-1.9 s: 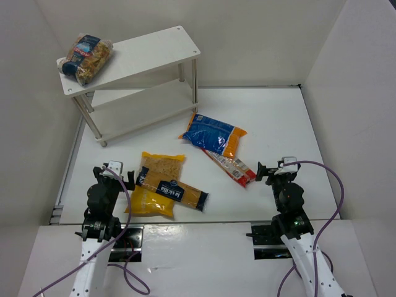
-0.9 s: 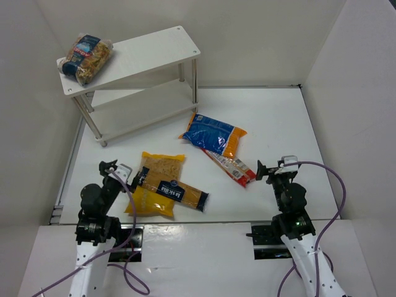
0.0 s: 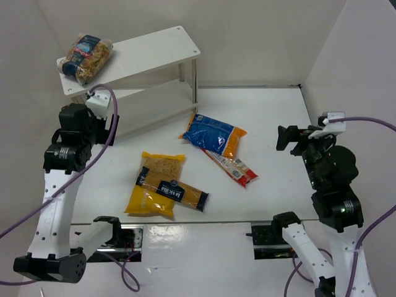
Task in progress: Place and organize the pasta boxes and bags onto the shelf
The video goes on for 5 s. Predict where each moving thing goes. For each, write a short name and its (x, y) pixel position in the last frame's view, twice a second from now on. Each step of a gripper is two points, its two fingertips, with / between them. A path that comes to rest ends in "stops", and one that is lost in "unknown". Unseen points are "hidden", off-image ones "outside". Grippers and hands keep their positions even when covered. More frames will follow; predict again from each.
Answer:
blue and orange pasta bag: (213, 135) (213, 135) (213, 135) (211, 134) (206, 130) (196, 143) (189, 158) (186, 159) (187, 152) stops
robot's left gripper: (83, 123)/(110, 130) (92, 136)/(118, 142) (114, 143)/(135, 151) (117, 143)/(137, 150) (117, 143)/(138, 150) (123, 143)/(142, 152) (154, 150)/(165, 167) (166, 157)/(174, 175) (172, 153)/(181, 170) (171, 148)/(181, 165) (186, 164)/(186, 164)
robot's right gripper: (280, 125)/(308, 125) (244, 140)/(263, 135) (227, 141)/(243, 128) (223, 148)/(235, 134) (222, 136)/(224, 133) (212, 140)/(213, 139) (200, 150)/(200, 149) (199, 149)/(199, 148) (198, 140)/(198, 139) stops

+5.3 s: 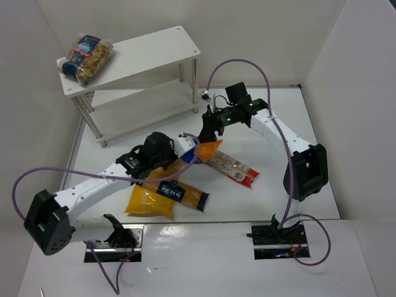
blue and orange pasta bag: (190, 154) (178, 160) (172, 148) (172, 150) (170, 147) (167, 141) (165, 140) (164, 144) (164, 149) (165, 153) (174, 150)
robot's left gripper: (174, 154)/(174, 154) (165, 152)/(165, 153) (159, 139)/(159, 140) (162, 146)/(162, 146) (160, 142)/(160, 142) (160, 133)/(160, 133) (159, 135)/(159, 135) (158, 136)/(158, 137) (159, 143)/(159, 143) (155, 138)/(160, 145) (126, 125)/(146, 137)
robot's right gripper: (197, 141)/(201, 134) (206, 136)/(214, 124) (199, 151)/(205, 132) (191, 151)/(197, 131) (185, 154)/(189, 133) (179, 156)/(183, 135) (179, 146)/(187, 125) (183, 145)/(191, 125) (179, 158)/(179, 140) (175, 156)/(176, 150) (184, 147)/(185, 142)

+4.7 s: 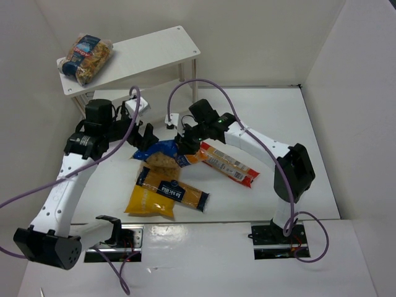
blue and orange pasta bag: (168, 153) (179, 148) (182, 147) (185, 129) (183, 118) (180, 112) (177, 113) (174, 107) (173, 102) (174, 99) (175, 99)
robot's left gripper: (143, 124)/(158, 139) (121, 128)/(141, 138) (111, 131)/(133, 138) (106, 131)/(129, 138) (94, 134)/(118, 139) (93, 135)/(118, 140) (94, 136)/(118, 140) (95, 137)/(119, 141) stops
robot's right gripper: (179, 154)/(180, 148) (185, 145)/(187, 139) (182, 145)/(183, 140) (186, 126)/(187, 121) (182, 118)/(183, 114) (181, 111)/(182, 108) (177, 115)/(177, 112) (174, 109)/(174, 107) (171, 104)/(171, 102) (176, 100)/(176, 98) (177, 102)/(180, 96)

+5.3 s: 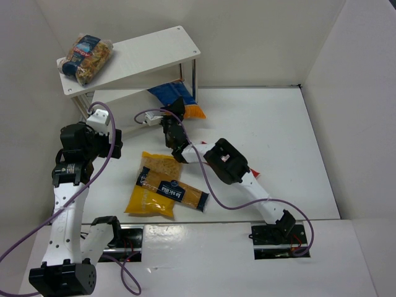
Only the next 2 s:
robot's right gripper: (176, 105)/(180, 97) (163, 123)/(166, 113) (163, 129)/(168, 116) (219, 133)/(234, 118) (258, 123)/(279, 120)

